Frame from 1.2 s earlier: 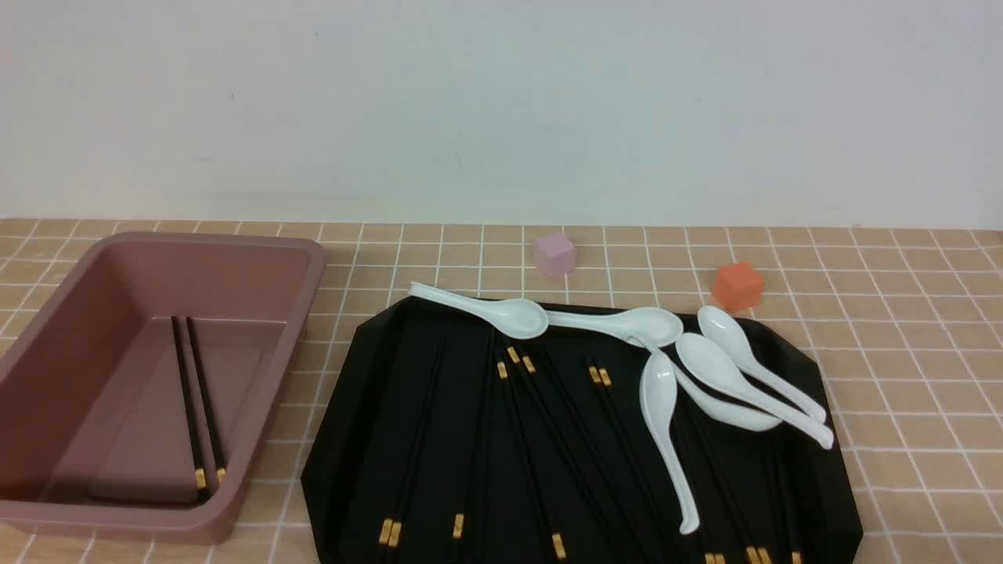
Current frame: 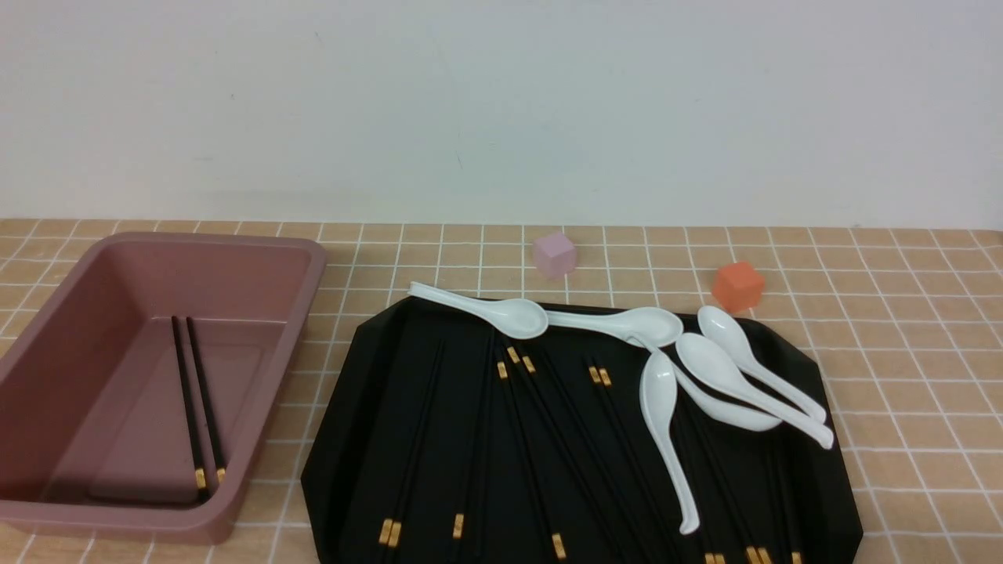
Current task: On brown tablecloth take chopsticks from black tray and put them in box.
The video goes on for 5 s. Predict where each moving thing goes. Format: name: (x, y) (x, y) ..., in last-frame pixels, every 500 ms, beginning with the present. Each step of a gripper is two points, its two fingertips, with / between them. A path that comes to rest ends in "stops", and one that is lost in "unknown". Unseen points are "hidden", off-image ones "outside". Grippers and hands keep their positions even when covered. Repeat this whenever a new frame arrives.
black chopstick with gold band: (409, 448) (409, 448) (409, 448) (409, 448) (409, 448) (409, 448) (411, 448) (413, 448) (322, 416) (208, 376) (94, 335)
black chopstick with gold band: (417, 450) (417, 450) (417, 450) (417, 450) (417, 450) (417, 450) (420, 450) (423, 450) (332, 417) (219, 376) (105, 335)
robot's left gripper: outside outside outside (39, 489)/(39, 489) (263, 542)/(263, 542) (377, 482)/(378, 482) (386, 485)/(424, 485) (392, 500)/(430, 499) (412, 500)/(428, 499) (351, 355)/(369, 351) (93, 360)/(112, 353)

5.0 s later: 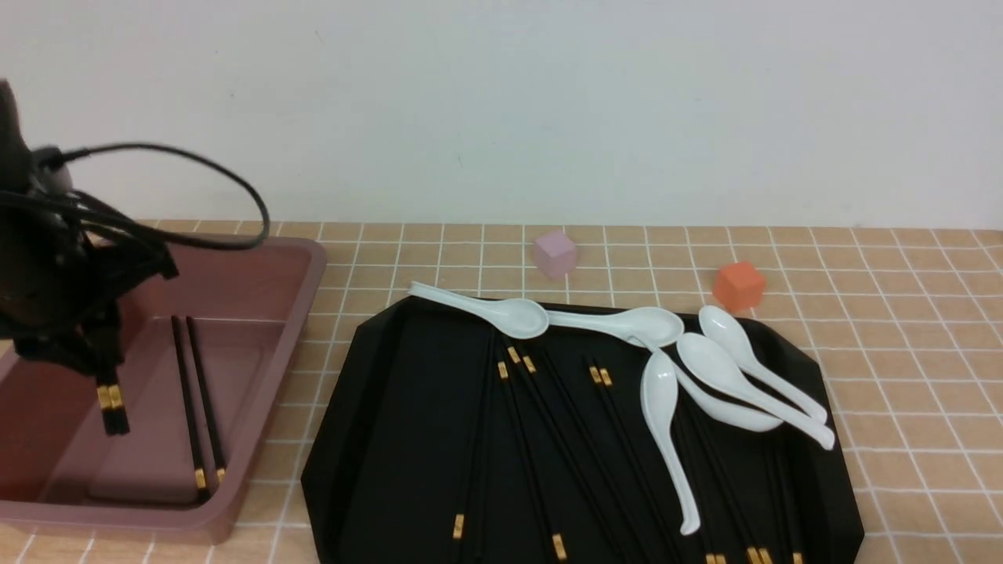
black chopstick with gold band: (94, 335) (131, 379) (150, 414) (154, 421) stops
black chopstick with gold band: (105, 335) (145, 378) (170, 413) (176, 420) stops
robot's left gripper: (93, 360)/(112, 353) (138, 411)/(155, 406) (109, 362)/(142, 353) (39, 302)/(65, 296) (54, 414)/(54, 414) (54, 541)/(54, 541) (52, 560)/(52, 560) outside outside stops

